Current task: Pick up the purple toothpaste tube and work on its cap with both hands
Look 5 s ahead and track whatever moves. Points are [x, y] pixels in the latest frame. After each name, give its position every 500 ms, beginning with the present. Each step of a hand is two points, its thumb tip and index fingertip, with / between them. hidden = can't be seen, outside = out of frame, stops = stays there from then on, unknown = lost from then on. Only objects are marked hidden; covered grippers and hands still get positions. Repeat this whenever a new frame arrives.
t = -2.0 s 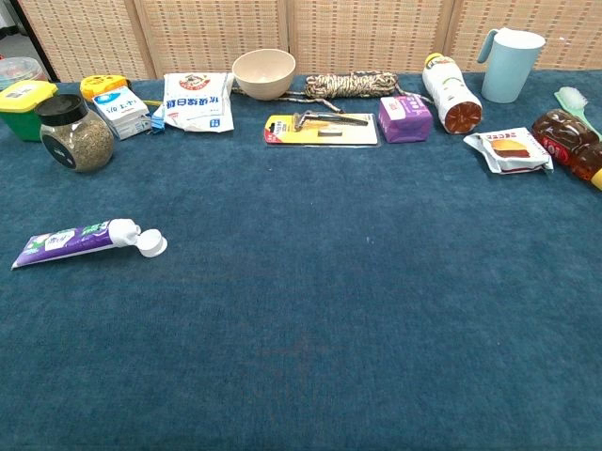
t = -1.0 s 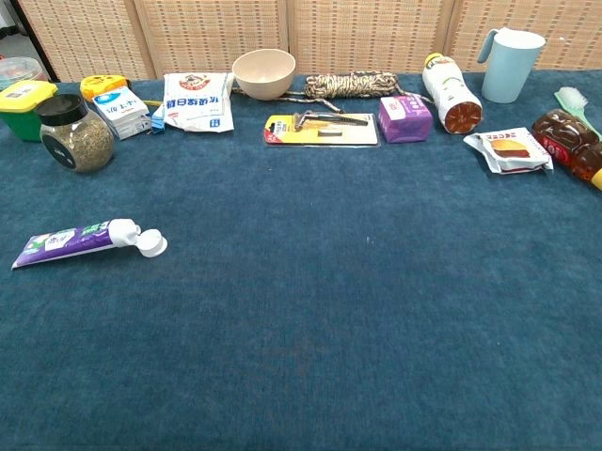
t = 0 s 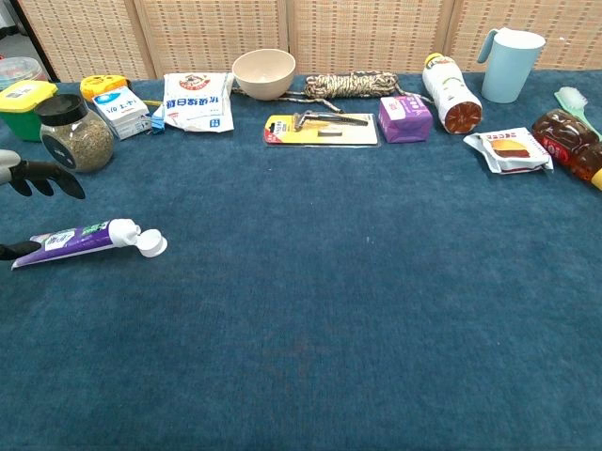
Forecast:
purple toothpaste tube with white flip cap: [90, 241] [90, 241] [92, 239] [94, 238] [89, 246] [94, 230] [119, 182] [172, 139] [241, 118] [307, 121] [355, 117]
left robot hand: [39, 245]/[84, 196] [71, 257]/[107, 214] [78, 253]/[109, 220] [84, 252]/[111, 221] [85, 256]/[106, 226] [92, 238]/[116, 210] [114, 191]/[143, 161] [162, 146]/[199, 114] [231, 125]/[275, 91] [300, 127]/[339, 92] [349, 122]/[382, 88]

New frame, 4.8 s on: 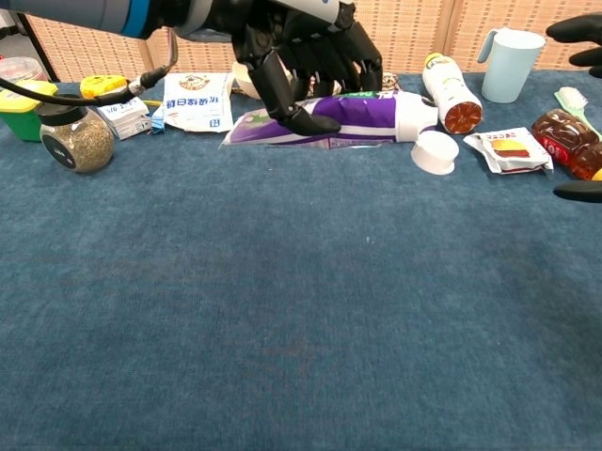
purple toothpaste tube with white flip cap: [344, 121] [371, 110] [384, 109] [396, 109] [396, 111] [393, 115] [383, 127] [380, 136] [345, 124] [308, 110] [301, 102]
left robot hand: [339, 127]/[375, 93] [365, 115]/[392, 81] [384, 113]/[407, 79] [401, 112]/[420, 78] [398, 115]/[417, 80] [391, 119]/[409, 84] [385, 135]/[404, 97] [382, 147]/[403, 102] [348, 135]/[373, 90] [312, 121]/[341, 76] [306, 114]/[334, 69]
right robot hand: [556, 191]/[548, 31] [510, 171]/[506, 20] [484, 160]/[486, 12] [463, 151]/[471, 6] [462, 147]/[473, 7] [463, 143]/[476, 5] [468, 134]/[491, 1] [472, 126]/[505, 11] [491, 136]/[511, 15] [515, 139]/[521, 15] [600, 96]/[545, 4]

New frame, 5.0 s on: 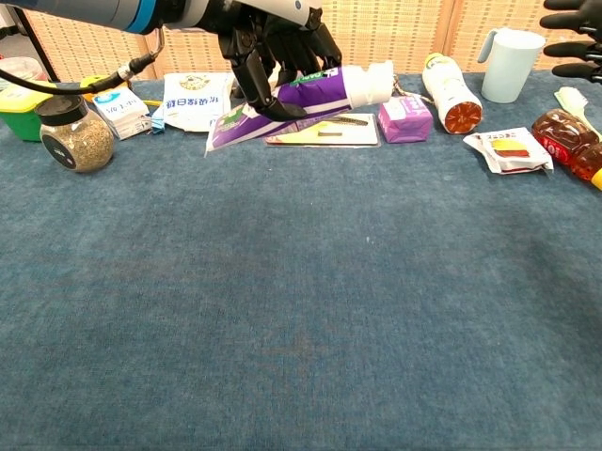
purple toothpaste tube with white flip cap: [301, 102] [318, 108] [342, 112] [372, 113] [403, 115] [419, 122] [429, 118] [436, 121] [443, 120] [446, 115] [443, 114]
left robot hand: [306, 114]/[334, 69] [322, 121]/[351, 77] [349, 124]/[377, 80] [378, 125]/[404, 82] [410, 127]/[433, 83] [428, 135]/[450, 91] [438, 130]/[460, 87] [446, 134]/[468, 91] [454, 134]/[477, 91] [458, 129]/[484, 86] [460, 127]/[489, 83]
right robot hand: [600, 96]/[545, 4] [600, 54]/[559, 0] [600, 33]/[540, 0] [600, 23]/[523, 0] [600, 19]/[503, 0] [600, 5]/[492, 0] [599, 3]/[489, 0] [594, 1]/[473, 0] [589, 0]/[464, 0] [583, 0]/[462, 0] [575, 0]/[456, 0]

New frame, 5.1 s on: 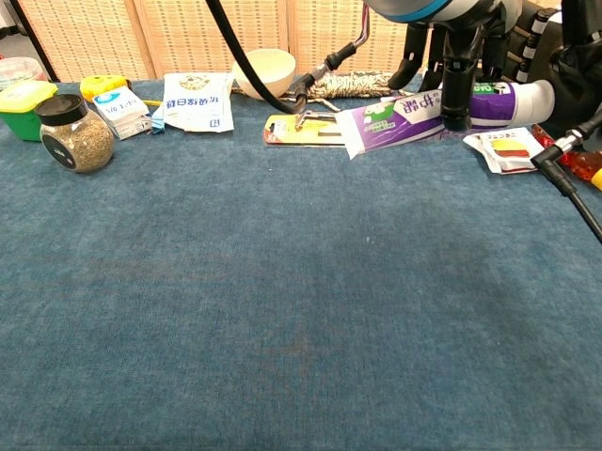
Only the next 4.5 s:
purple toothpaste tube with white flip cap: [443, 114] [438, 106] [396, 93] [327, 127] [283, 169] [371, 222] [369, 230] stops
left robot hand: [461, 127]/[489, 83] [456, 119]/[483, 75] [414, 104]/[439, 62] [346, 136]/[371, 96] [301, 179]/[327, 142] [291, 134]/[338, 133] [173, 52]/[235, 39] outside outside outside
right robot hand: [573, 0]/[455, 0] [582, 0]/[471, 0] [600, 5]/[497, 3] [600, 25]/[522, 5] [600, 33]/[547, 0] [600, 38]/[568, 0] outside outside outside outside

